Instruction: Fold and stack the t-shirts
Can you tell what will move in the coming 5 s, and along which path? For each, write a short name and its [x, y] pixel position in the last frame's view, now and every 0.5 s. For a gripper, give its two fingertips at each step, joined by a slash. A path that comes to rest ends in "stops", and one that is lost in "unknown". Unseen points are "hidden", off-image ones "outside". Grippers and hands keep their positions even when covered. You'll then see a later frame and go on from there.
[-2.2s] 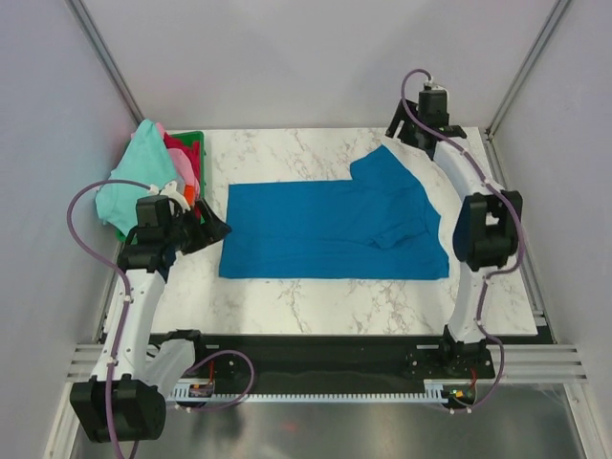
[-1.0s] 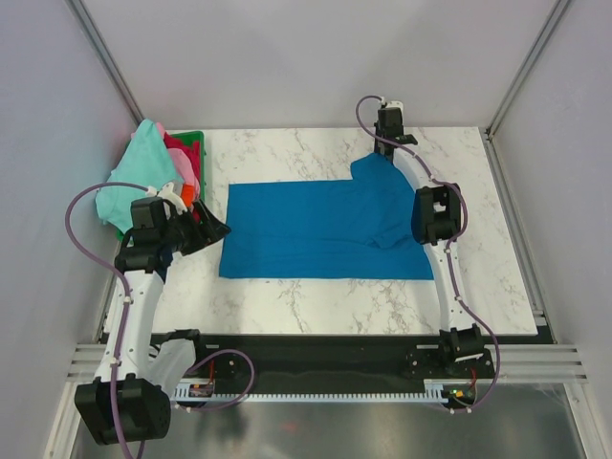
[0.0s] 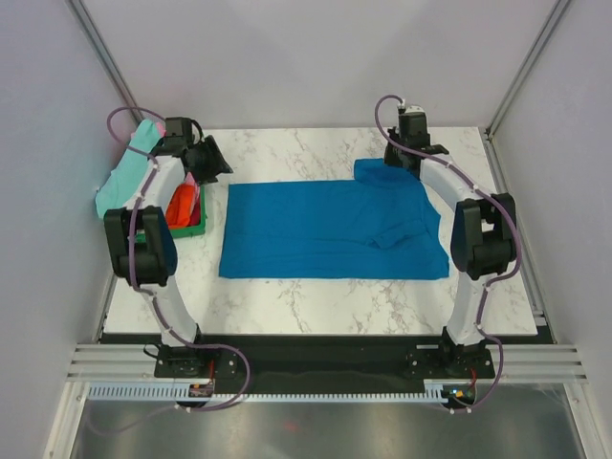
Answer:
blue t-shirt: [338, 227] [336, 229] [336, 229] [335, 229] [332, 230] [331, 236] [334, 241] [337, 243] [337, 243] [334, 236] [327, 221]
robot's left gripper: [218, 179]/[232, 171] [227, 183]/[242, 178] [225, 190]/[241, 187] [235, 185]/[237, 185] [238, 190]/[238, 190] [230, 192]/[230, 192] [228, 214]/[228, 214] [212, 231]/[231, 228] [233, 221]/[251, 220] [244, 239]/[257, 239] [276, 269]/[288, 267]
robot's right gripper: [389, 157]/[389, 157] [391, 171]/[391, 171] [391, 173]/[391, 173] [391, 176]/[391, 176] [394, 171]/[394, 171] [405, 196]/[405, 196] [416, 226]/[416, 226] [414, 249]/[436, 261] [403, 231]/[422, 241] [392, 226]/[409, 235] [364, 162]/[378, 171]

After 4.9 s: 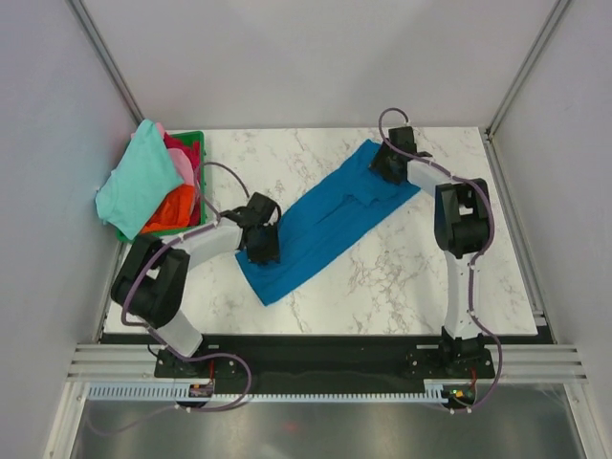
robot's left gripper: [268, 263]/[280, 262] [303, 298]/[334, 301] [270, 296]/[297, 298] [285, 297]/[294, 298] [288, 302]/[294, 302] [293, 311]/[300, 311] [294, 312]/[300, 312] [272, 321]/[283, 319] [276, 313]/[296, 311] [286, 313]/[289, 312] [276, 316]/[294, 314]
robot's right gripper: [371, 170]/[385, 178] [320, 146]/[334, 152] [319, 147]/[338, 151] [349, 143]/[373, 145] [338, 272]/[358, 274] [343, 306]/[358, 308] [345, 316]/[345, 316] [351, 316]/[351, 316] stops

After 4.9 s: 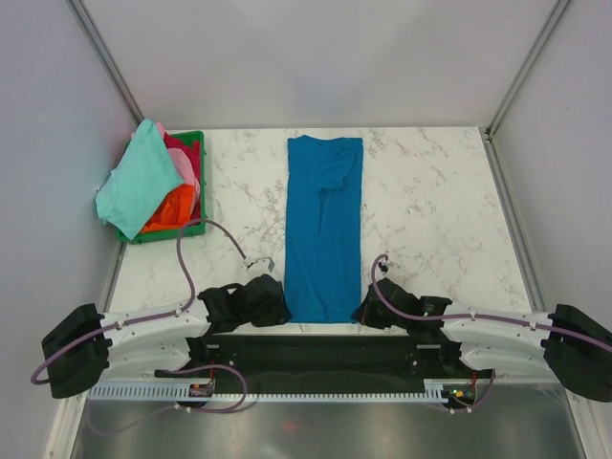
blue t-shirt: [324, 229] [324, 229] [325, 231] [325, 231] [323, 208] [326, 201] stops
robot's left gripper: [277, 316]/[290, 315] [277, 315]/[292, 314] [294, 315]/[294, 315] [294, 310]/[294, 310] [291, 258]/[291, 258] [290, 210]/[290, 210] [284, 204]/[284, 204] [289, 197]/[289, 197] [271, 162]/[299, 156] [269, 229]/[298, 227] [267, 252]/[293, 248]
robot's right gripper: [355, 317]/[355, 317] [355, 317]/[355, 317] [355, 317]/[355, 317] [367, 314]/[367, 314] [363, 244]/[363, 244] [362, 204]/[362, 204] [352, 200]/[352, 200] [354, 198]/[354, 198] [356, 139]/[376, 143] [361, 222]/[380, 226] [355, 242]/[371, 244]

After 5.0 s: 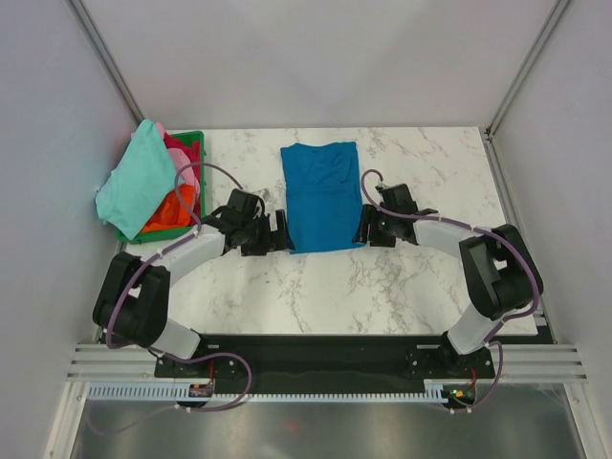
blue t-shirt: [323, 198] [323, 198] [323, 198] [323, 198] [323, 198] [324, 200] [325, 215] [323, 240] [323, 232] [323, 231] [322, 218]
robot's left gripper: [267, 252]/[293, 248] [267, 251]/[293, 246] [267, 251]/[293, 247] [268, 254]/[293, 249] [280, 253]/[297, 248] [294, 251]/[294, 251] [301, 261]/[301, 261] [296, 281]/[296, 281] [291, 248]/[291, 248] [280, 230]/[280, 230] [282, 199]/[282, 199]
robot's right gripper: [354, 241]/[370, 243] [349, 236]/[366, 239] [350, 239]/[367, 242] [359, 241]/[362, 242] [359, 242]/[359, 242] [357, 243]/[357, 243] [367, 261]/[367, 261] [378, 265]/[378, 265] [375, 228]/[375, 228] [361, 208]/[361, 208] [351, 181]/[351, 181]

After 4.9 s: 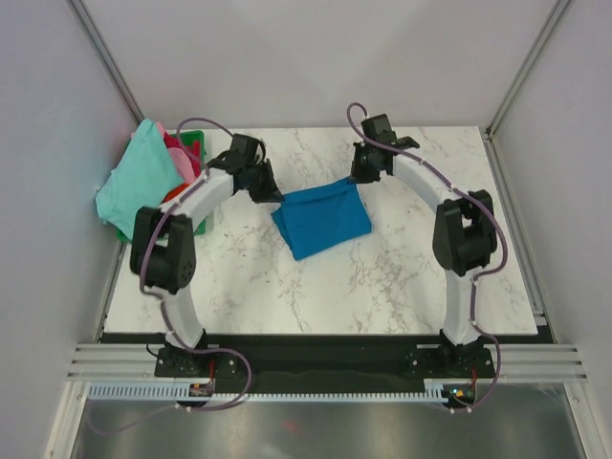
blue t-shirt: [322, 218] [318, 216] [306, 215] [299, 219] [296, 220] [300, 222] [309, 227] [309, 227] [309, 227] [326, 216] [397, 180]
robot's left gripper: [282, 200]/[282, 200] [277, 204]/[277, 204] [270, 189]/[270, 189] [239, 234]/[257, 223] [268, 194]/[288, 189] [283, 200]/[299, 196] [267, 162]/[286, 157] [238, 193]/[267, 194] [229, 207]/[259, 209] [237, 227]/[268, 233] [224, 257]/[255, 259]
robot's right gripper: [352, 182]/[352, 182] [339, 182]/[354, 185] [357, 181]/[377, 187] [356, 195]/[376, 201] [317, 189]/[333, 190] [318, 212]/[333, 212] [327, 235]/[347, 235] [339, 195]/[364, 196] [328, 206]/[350, 206] [353, 202]/[353, 202] [428, 158]/[428, 158]

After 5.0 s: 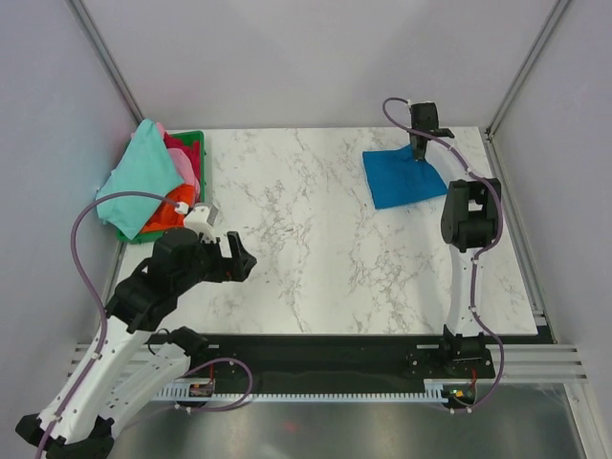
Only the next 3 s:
blue t-shirt: [403, 177] [440, 155] [454, 145] stops
robot's left gripper: [223, 257]/[254, 258] [205, 250]/[236, 244] [205, 250]/[236, 243] [201, 249]/[231, 241] stops
robot's right gripper: [430, 156]/[430, 156] [472, 144]/[472, 144] [477, 125]/[504, 127] [457, 101]/[483, 111] [427, 143]/[430, 154] [431, 107]/[444, 124] [389, 213]/[414, 218]

